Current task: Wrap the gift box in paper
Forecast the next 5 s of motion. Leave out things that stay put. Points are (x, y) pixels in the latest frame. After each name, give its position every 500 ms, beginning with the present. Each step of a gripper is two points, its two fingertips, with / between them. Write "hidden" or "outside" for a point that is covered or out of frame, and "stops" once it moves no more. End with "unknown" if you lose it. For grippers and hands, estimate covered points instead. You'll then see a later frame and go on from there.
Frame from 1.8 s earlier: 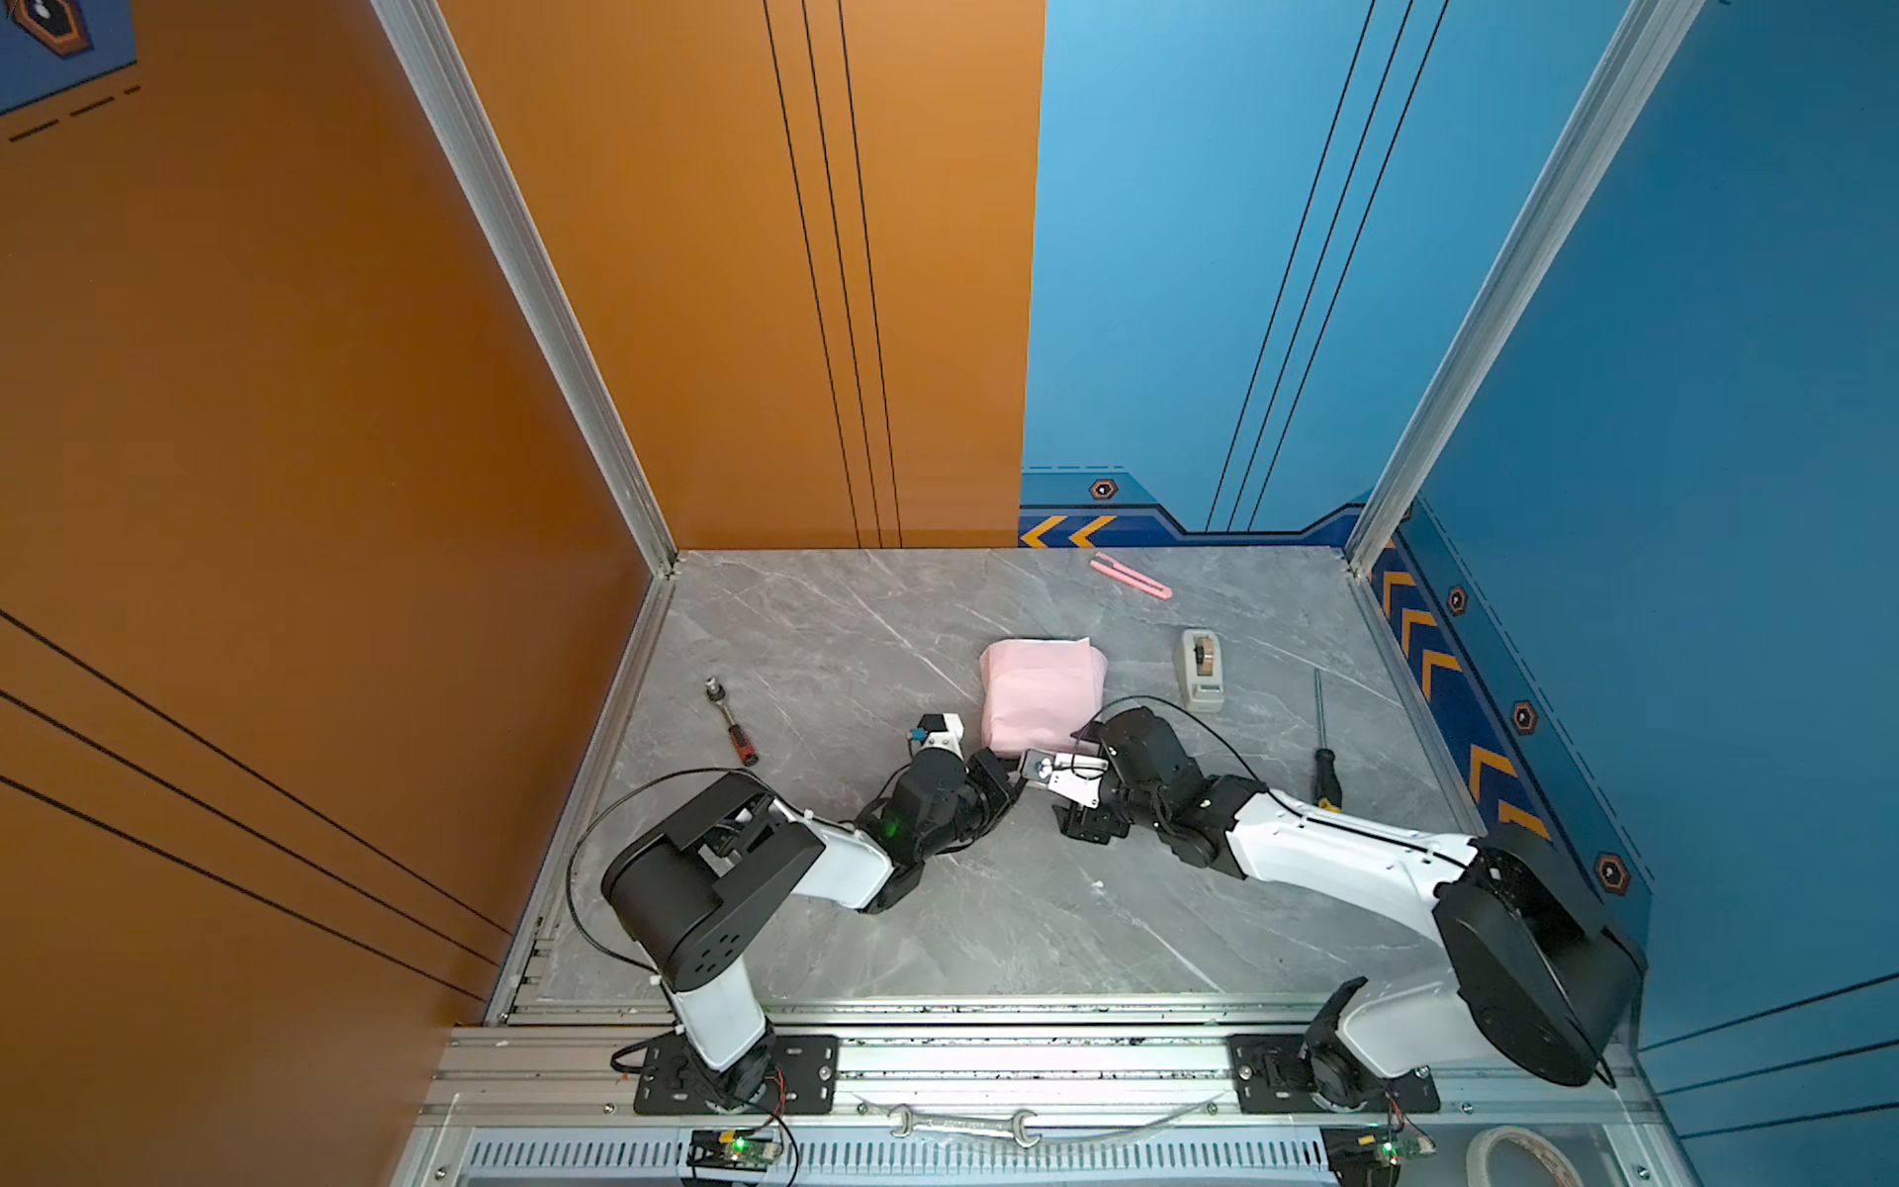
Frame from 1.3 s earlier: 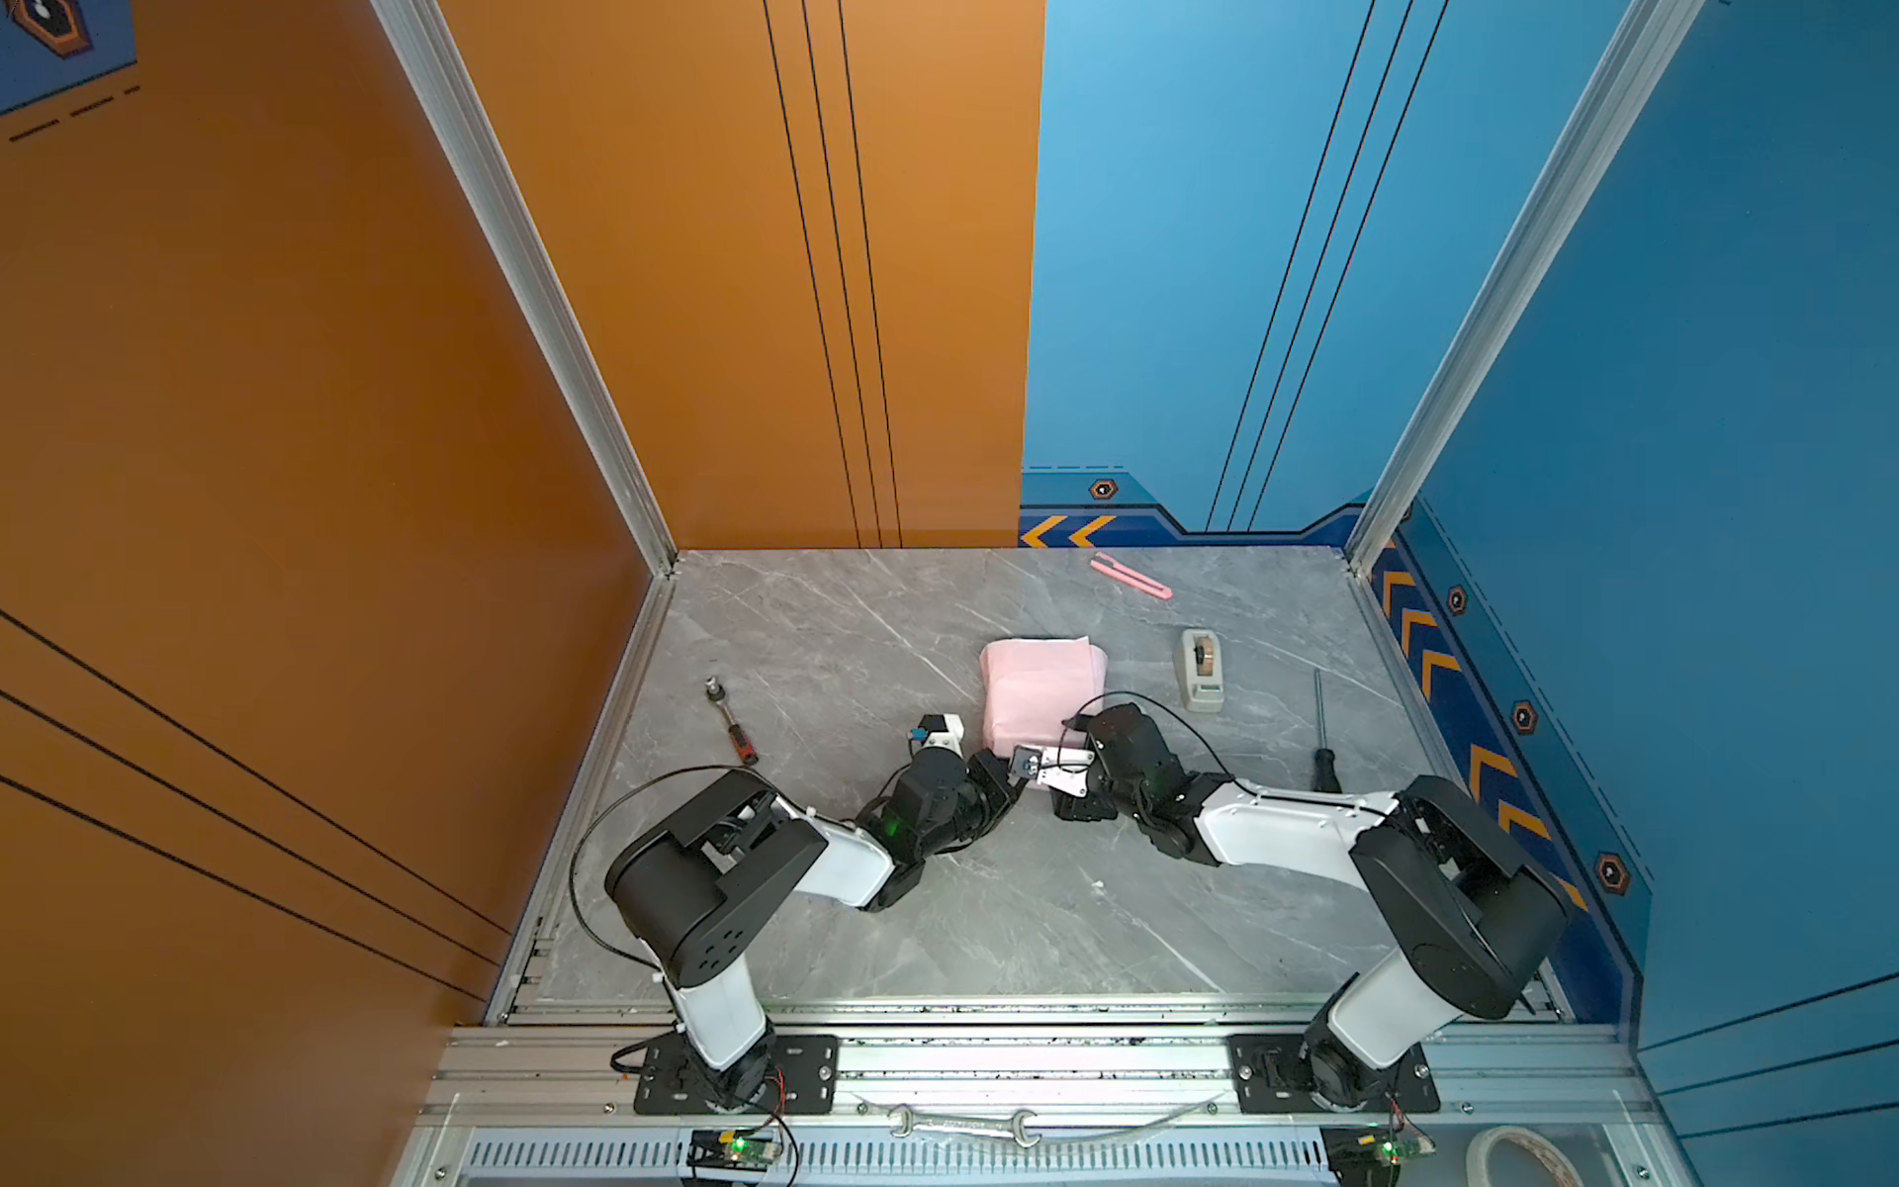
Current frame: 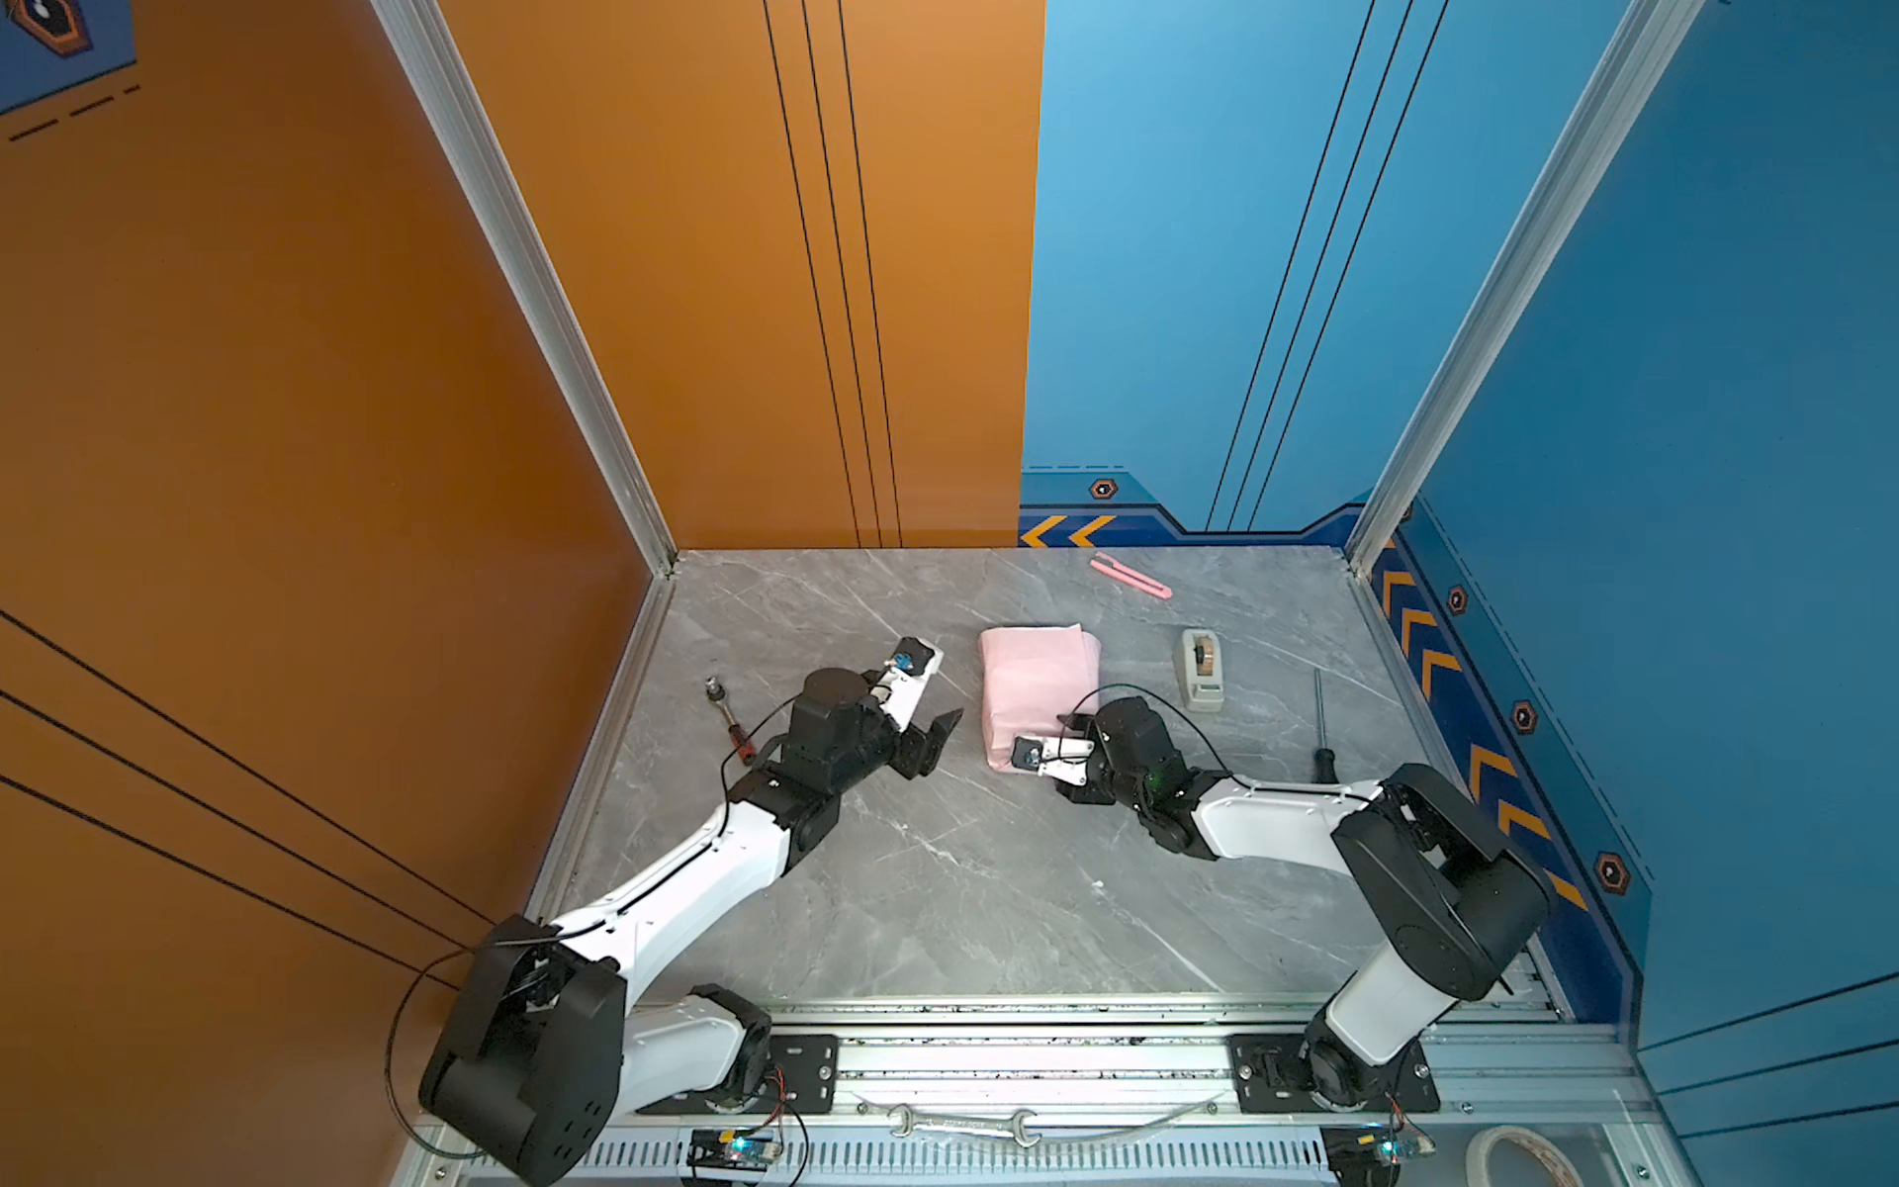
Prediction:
robot's left gripper: (918, 682)/(962, 716) (979, 716)/(988, 777) (1021, 704)/(1031, 765) (1009, 711)/(1029, 770) (1015, 706)/(1041, 761) (1018, 702)/(1051, 753) (1010, 716)/(1045, 764) (1026, 721)/(1056, 762) (1023, 718)/(1051, 752) (1022, 709)/(1053, 734) (1023, 708)/(1055, 732)
robot's right gripper: (1053, 757)/(1062, 719) (1053, 757)/(1060, 720) (1056, 758)/(1062, 722) (1059, 759)/(1063, 723) (1062, 759)/(1065, 724) (1069, 755)/(1072, 720) (1062, 763)/(1065, 724) (1092, 751)/(1122, 705) (1103, 715)/(1155, 721) (1102, 726)/(1137, 752) (1064, 780)/(1073, 791)

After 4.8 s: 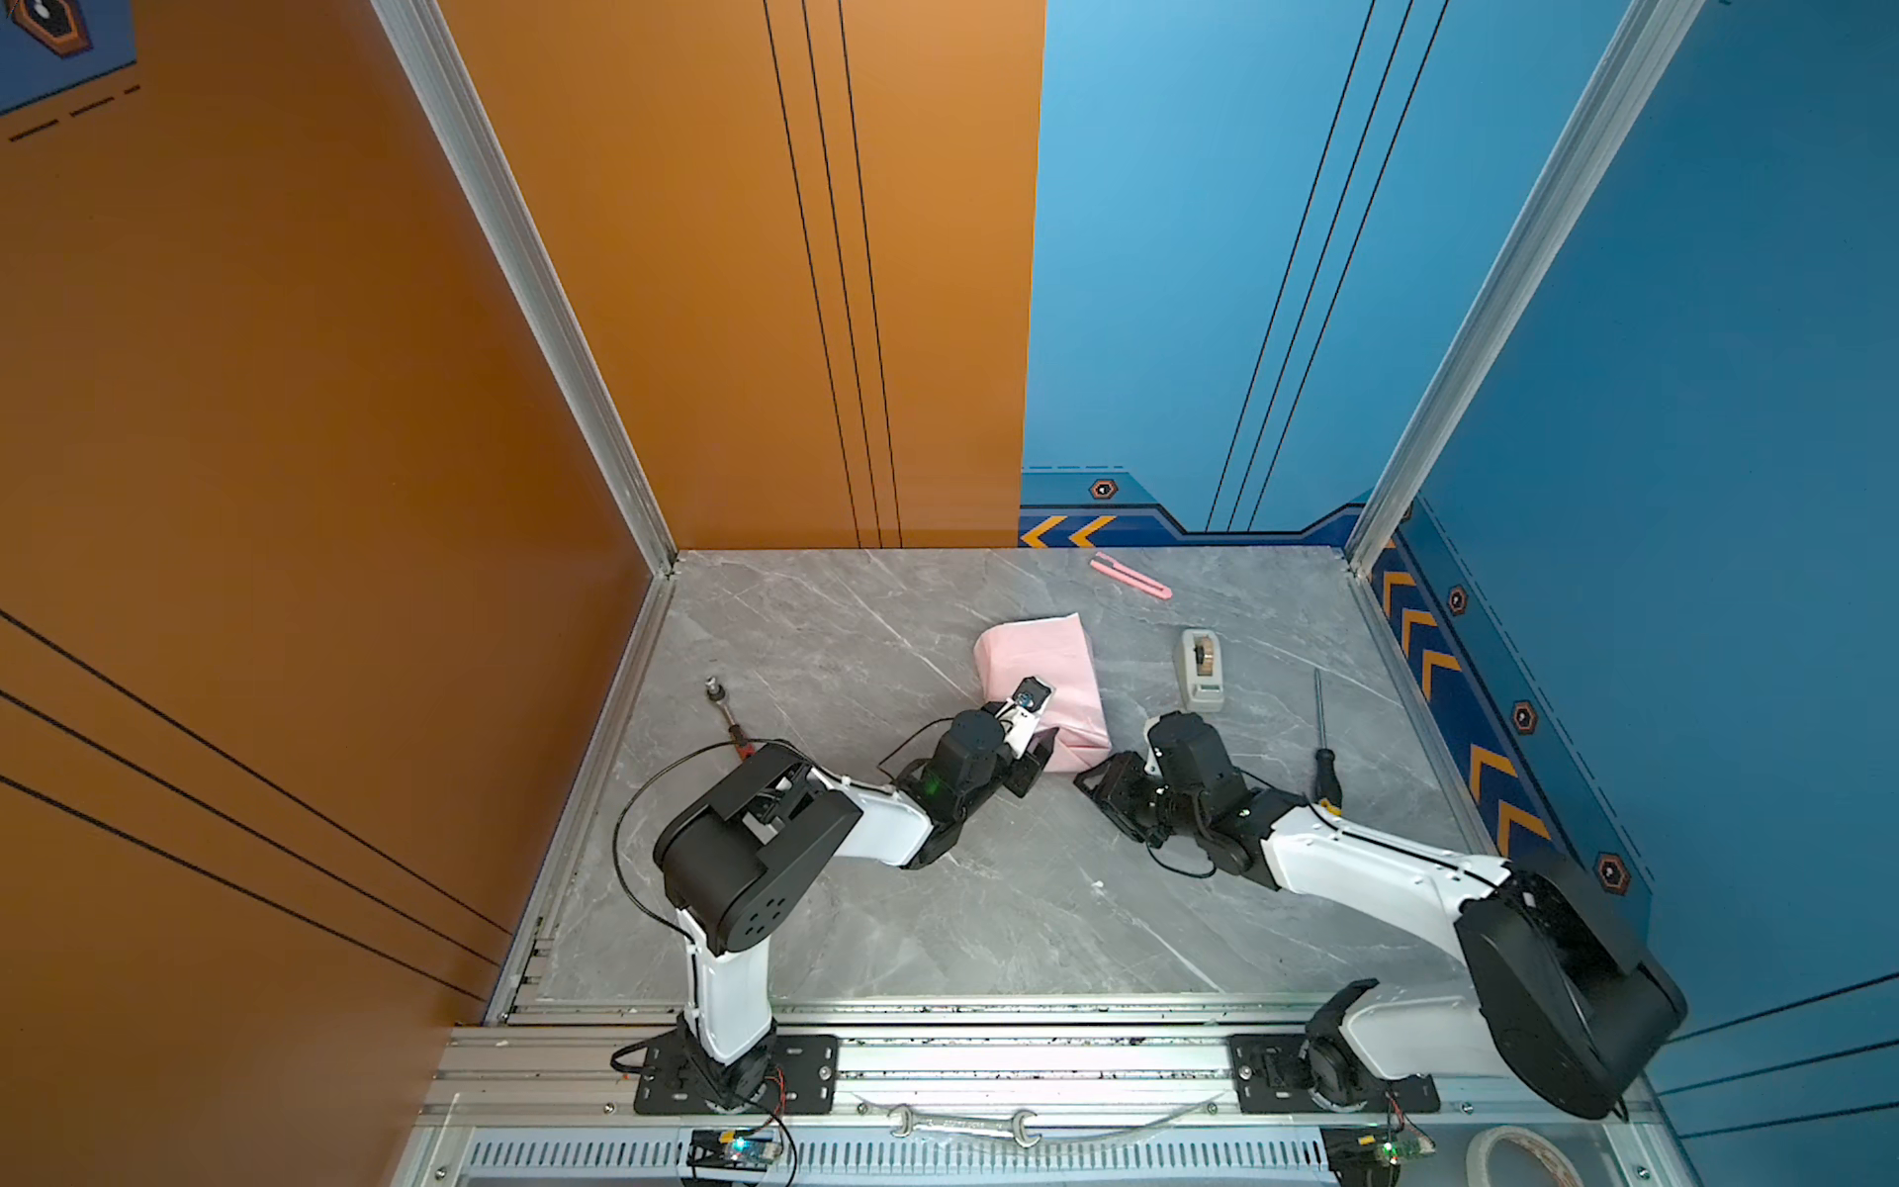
robot's left gripper: (1022, 708)/(1054, 732) (1023, 709)/(1058, 734) (1006, 714)/(1048, 749) (990, 717)/(1030, 762) (996, 707)/(1036, 755) (970, 735)/(1014, 789) (977, 728)/(1025, 771) (1007, 744)/(1054, 788) (1010, 728)/(1057, 781) (1000, 712)/(1049, 760) (997, 707)/(1045, 755)
robot's right gripper: (1076, 779)/(1094, 797) (1059, 767)/(1067, 776) (1057, 753)/(1064, 762) (1056, 746)/(1064, 754) (1054, 746)/(1061, 754) (1053, 745)/(1061, 754) (1053, 746)/(1061, 754) (1065, 736)/(1073, 745) stops

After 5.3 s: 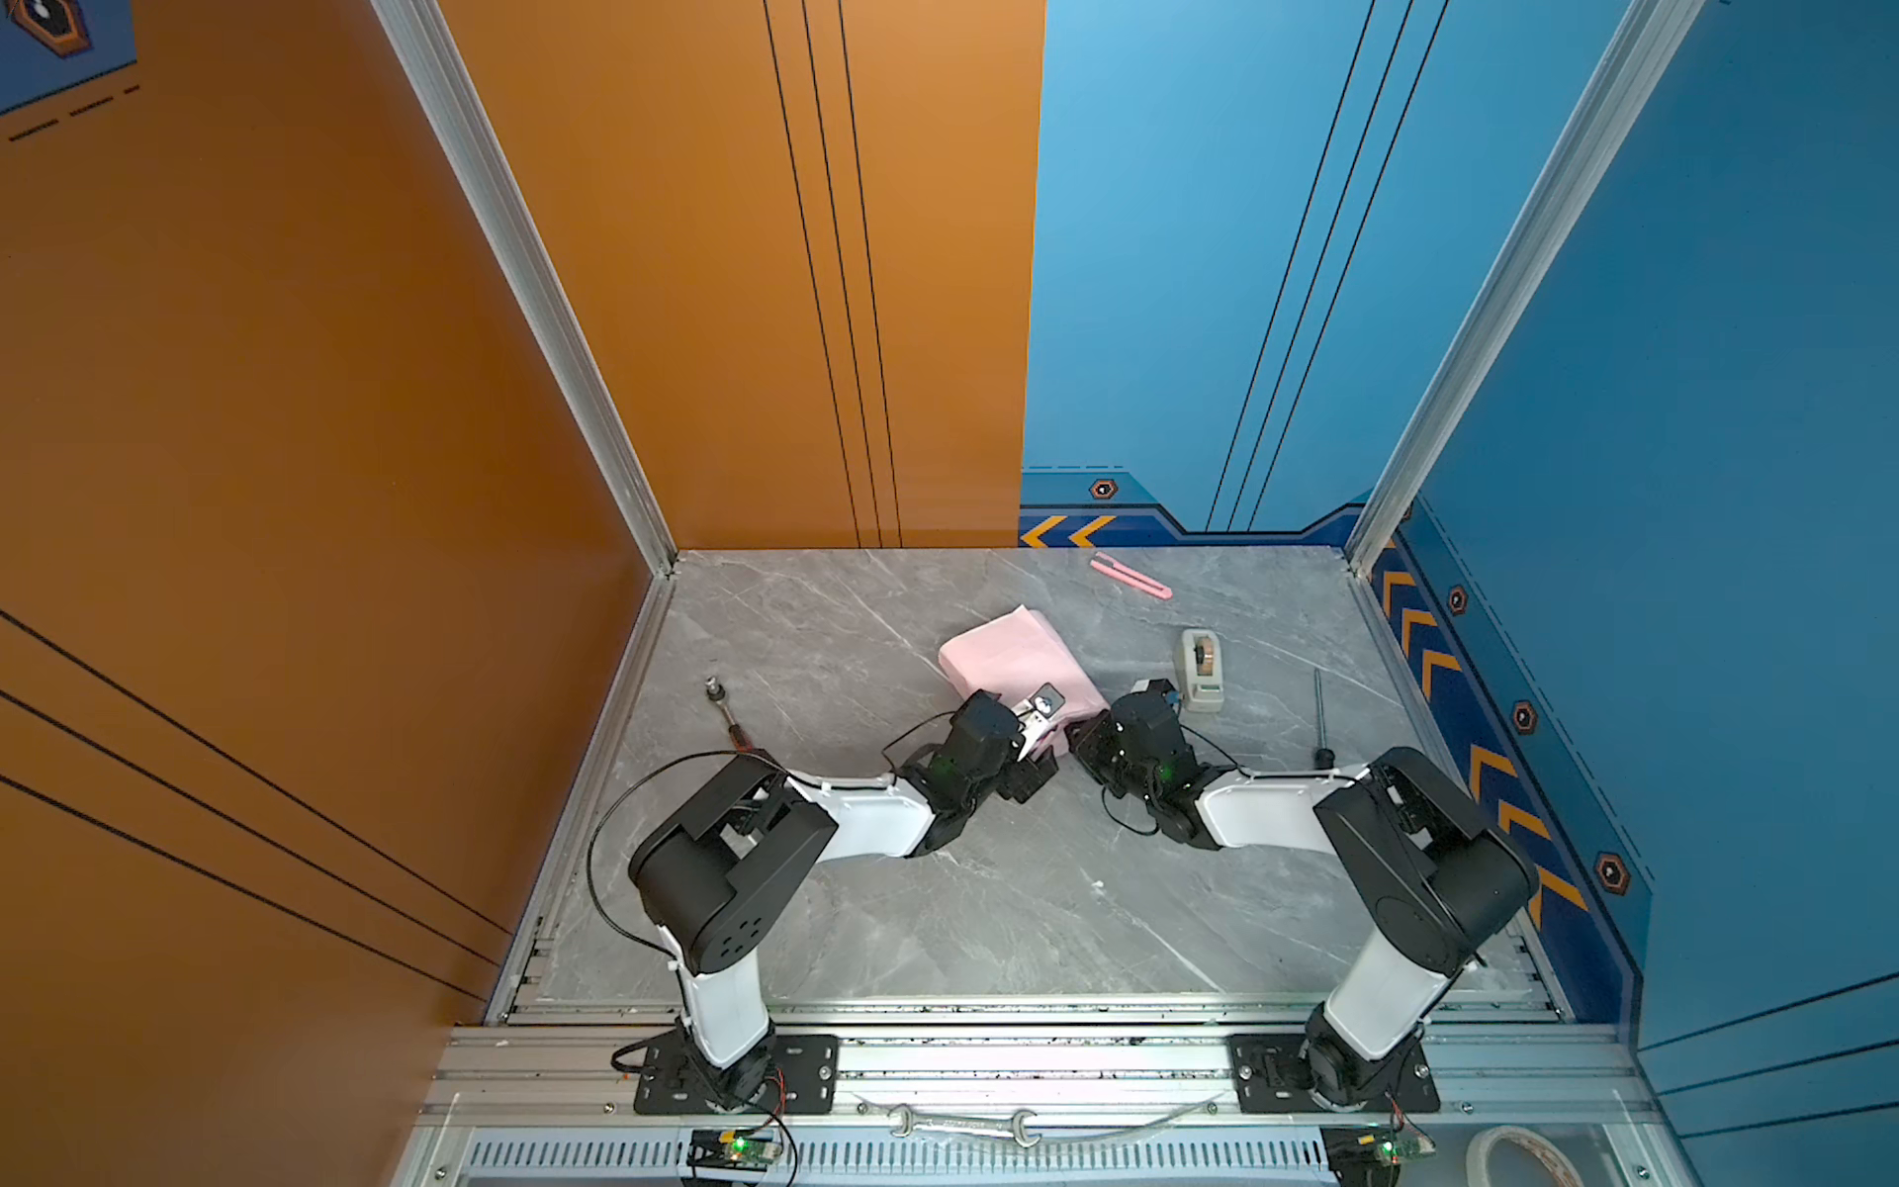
robot's right gripper: (1068, 727)/(1075, 735) (1069, 732)/(1076, 740) (1114, 705)/(1126, 718) (1223, 666)/(1240, 677) (1210, 676)/(1225, 684) (1203, 672)/(1217, 680) stops

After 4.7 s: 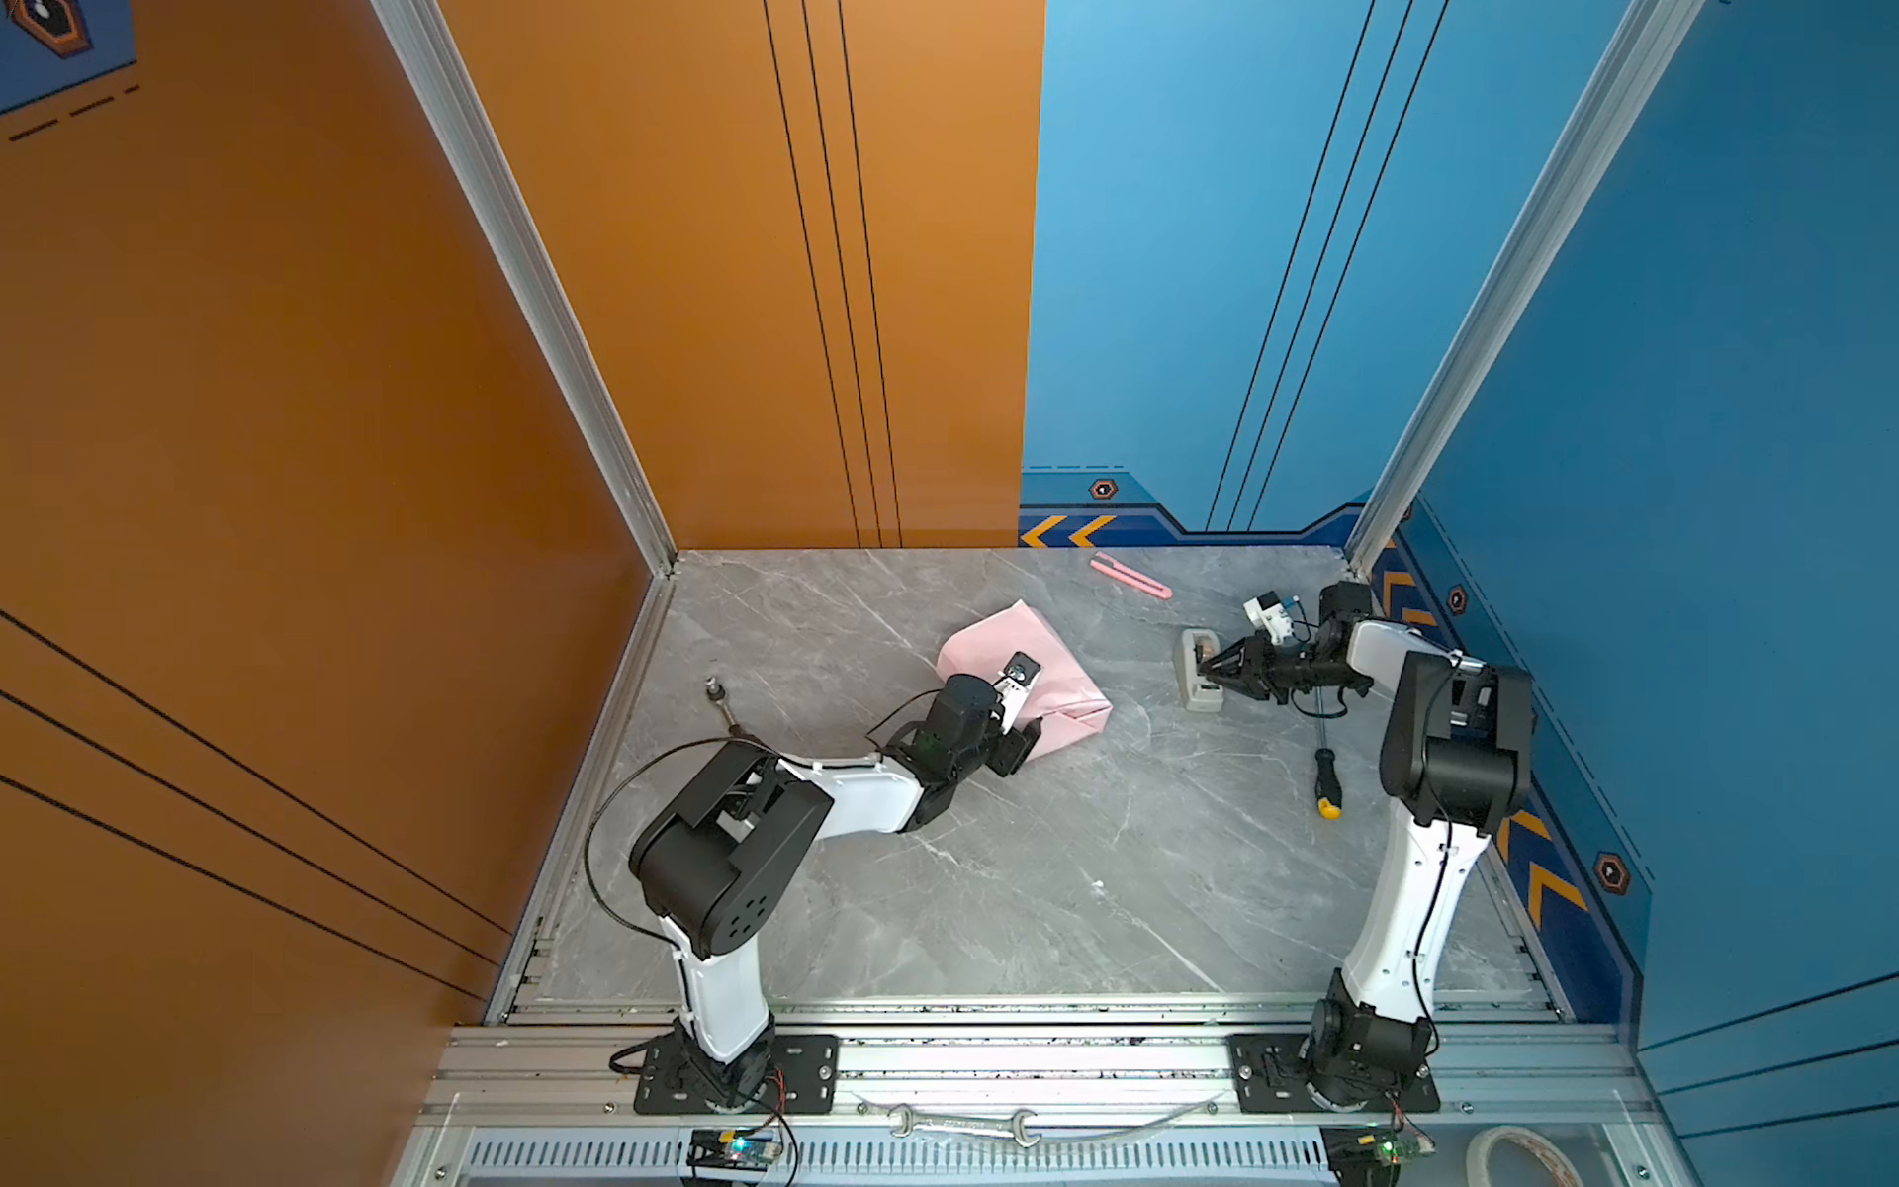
robot's right gripper: (1200, 668)/(1206, 675) (1204, 673)/(1204, 673) (1204, 673)/(1204, 673) (1216, 669)/(1216, 670) (1220, 718)/(1220, 718) (1216, 743)/(1217, 744) (1208, 748)/(1209, 748) (1212, 750)/(1212, 751) (1222, 756)/(1222, 756) (1196, 778)/(1196, 779) (1216, 784)/(1225, 797)

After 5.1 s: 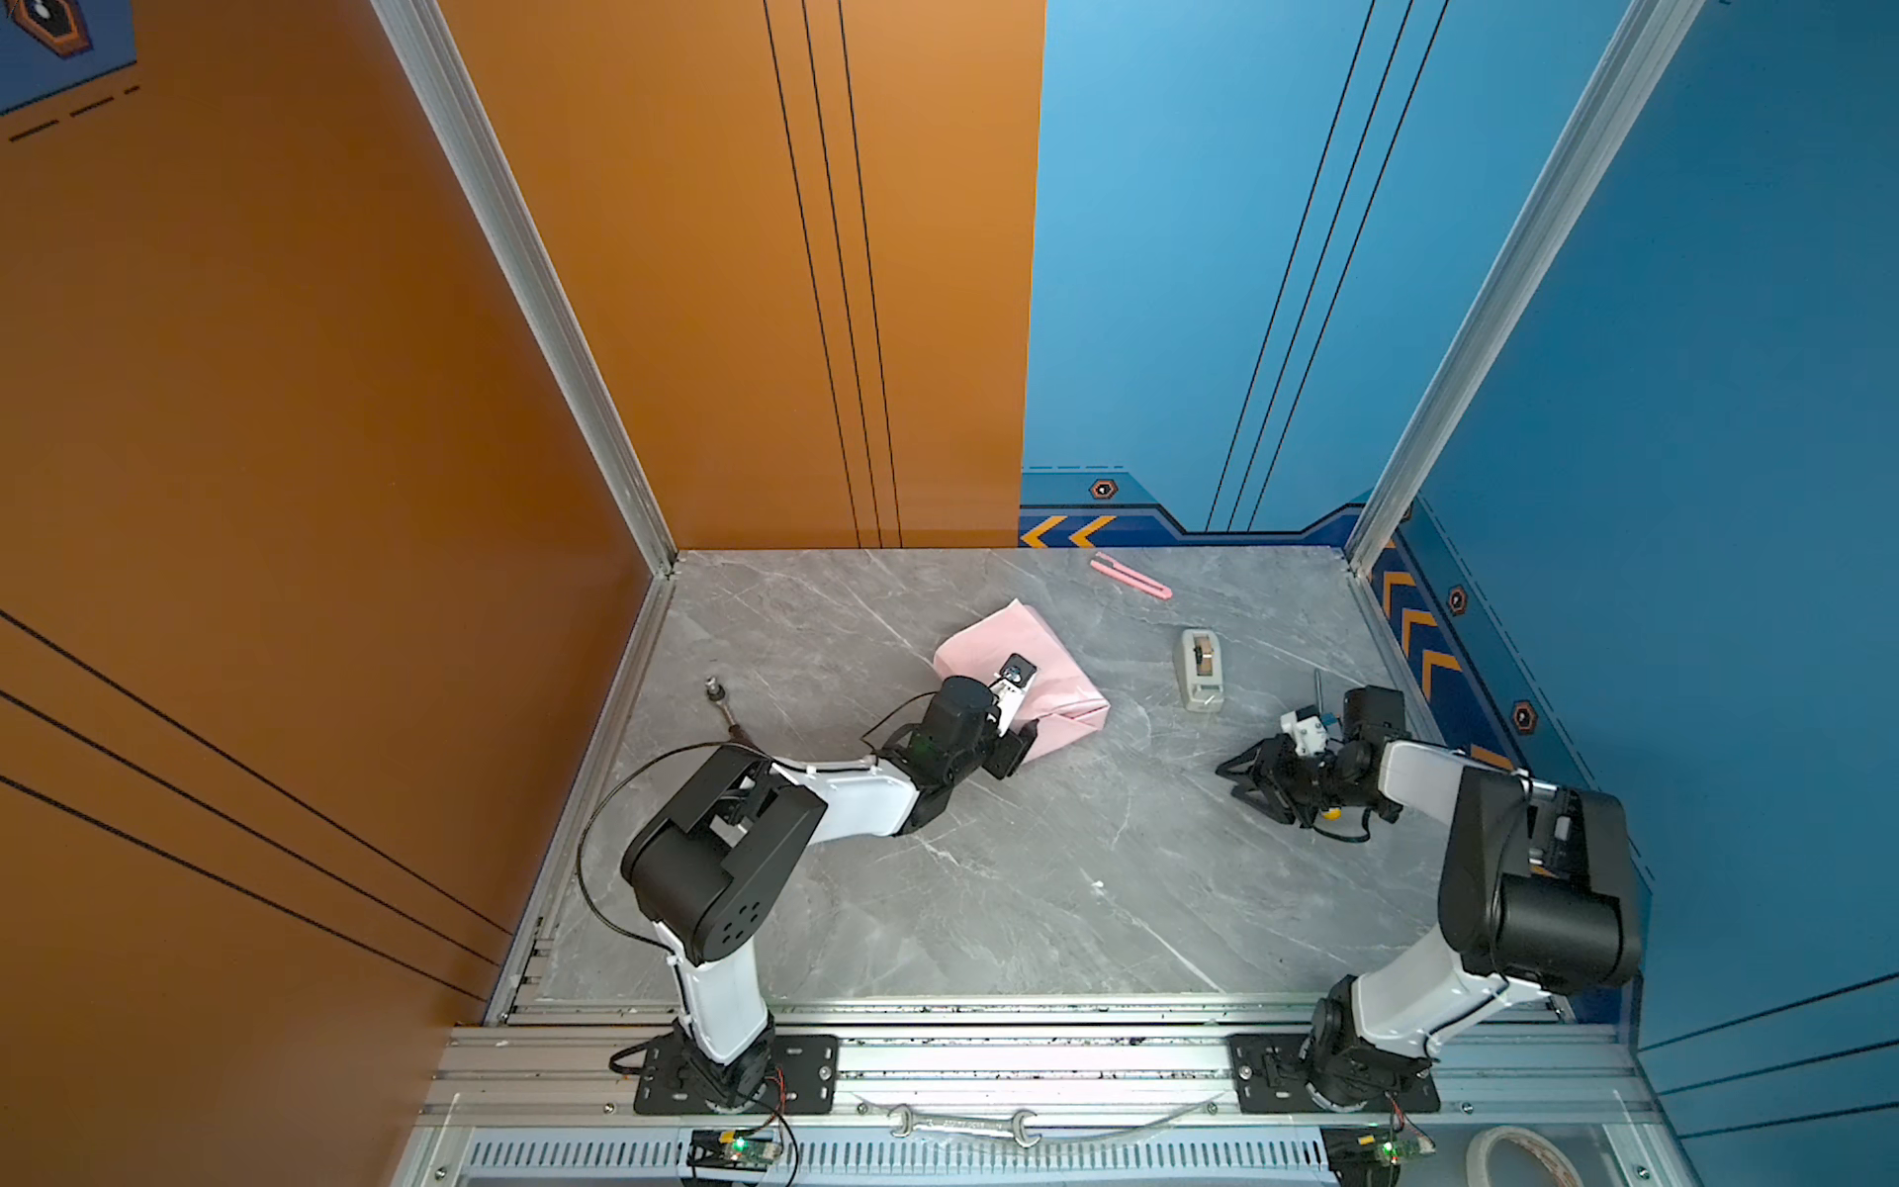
robot's right gripper: (1218, 769)/(1233, 789) (1204, 701)/(1222, 715) (1198, 687)/(1212, 702) (1195, 690)/(1205, 700) (1203, 697)/(1205, 698) (1208, 702)/(1209, 703) (1210, 685)/(1211, 685) (1160, 675)/(1160, 674) (1075, 721)/(1076, 721) (1044, 710)/(1045, 709) (1033, 694)/(1033, 694)

